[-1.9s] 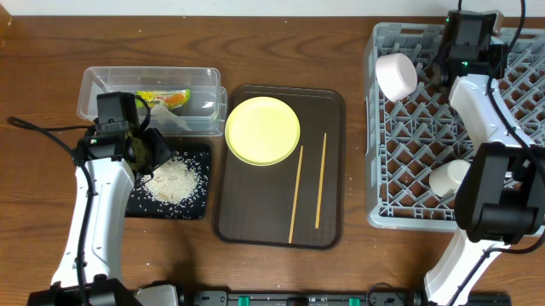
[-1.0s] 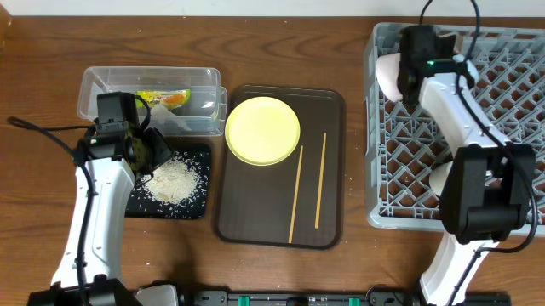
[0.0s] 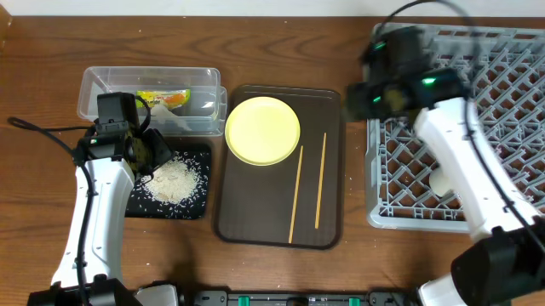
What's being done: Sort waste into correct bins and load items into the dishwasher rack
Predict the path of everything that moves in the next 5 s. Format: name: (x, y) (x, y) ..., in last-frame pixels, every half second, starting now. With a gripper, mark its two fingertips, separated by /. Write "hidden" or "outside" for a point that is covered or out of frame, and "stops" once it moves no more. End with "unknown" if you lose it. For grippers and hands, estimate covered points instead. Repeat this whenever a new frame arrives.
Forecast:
wooden chopstick: (321, 180) (321, 180) (332, 168) (351, 148) (369, 128) (386, 144) hidden hidden hidden hidden hidden
robot's right gripper: (338, 110)/(364, 108) (311, 169)/(332, 168) (312, 192)/(325, 191) (319, 187)/(319, 187) (363, 129)/(363, 129) (389, 149)/(390, 149) (380, 137)/(397, 138) (323, 125)/(342, 122) (282, 188)/(299, 183) (296, 194)/(303, 192) (302, 193)/(302, 193)

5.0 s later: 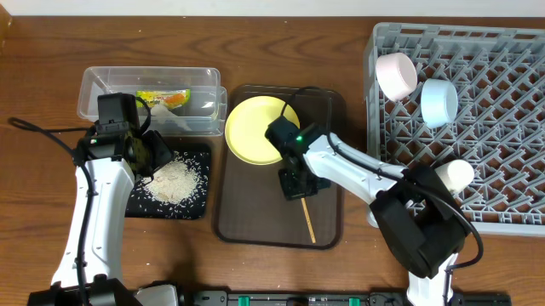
wooden chopstick: (302, 196) (343, 139) (391, 137) (383, 146) (381, 158) stops
yellow plate: (262, 130) (262, 129) (262, 129) (262, 129) (262, 129) (263, 131) (265, 138) (320, 104) (399, 105) (421, 122) (410, 122)
robot's right gripper: (302, 193)/(302, 193) (341, 141)/(341, 141) (399, 132)/(399, 132) (383, 137)/(396, 138) (347, 77)/(367, 76) (296, 118)/(315, 116) (296, 133)/(296, 133) (350, 87)/(350, 87) (470, 102)/(470, 102) (464, 117)/(464, 117) (411, 103)/(429, 103)

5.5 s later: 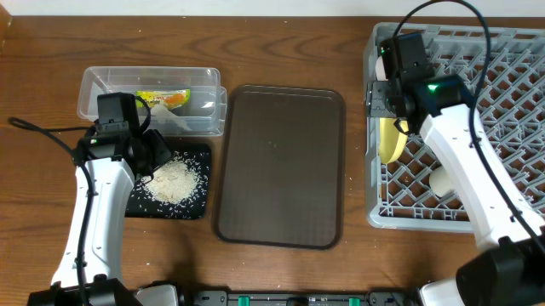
robot's left gripper: (140, 168)/(162, 151) (139, 168)/(163, 151) (167, 195)/(198, 182) (181, 206)/(217, 202) (156, 192)/(201, 189) stops
robot's right gripper: (376, 98)/(411, 100) (410, 91)/(454, 103) (396, 135)/(442, 144) (386, 176)/(431, 180) (385, 197)/(429, 200) (385, 198)/(429, 200) (389, 188)/(435, 186) (399, 189)/(450, 182) (390, 176)/(436, 171) stops

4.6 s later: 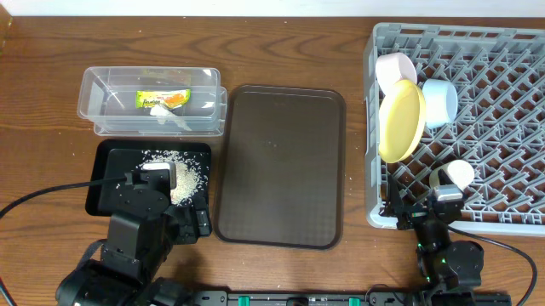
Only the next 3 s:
robot's left gripper: (155, 193)/(201, 189) (155, 193)/(201, 189) (148, 194)/(193, 186) (139, 186)/(176, 173) (137, 173)/(175, 163) (143, 179)/(181, 169) (143, 179)/(181, 169)

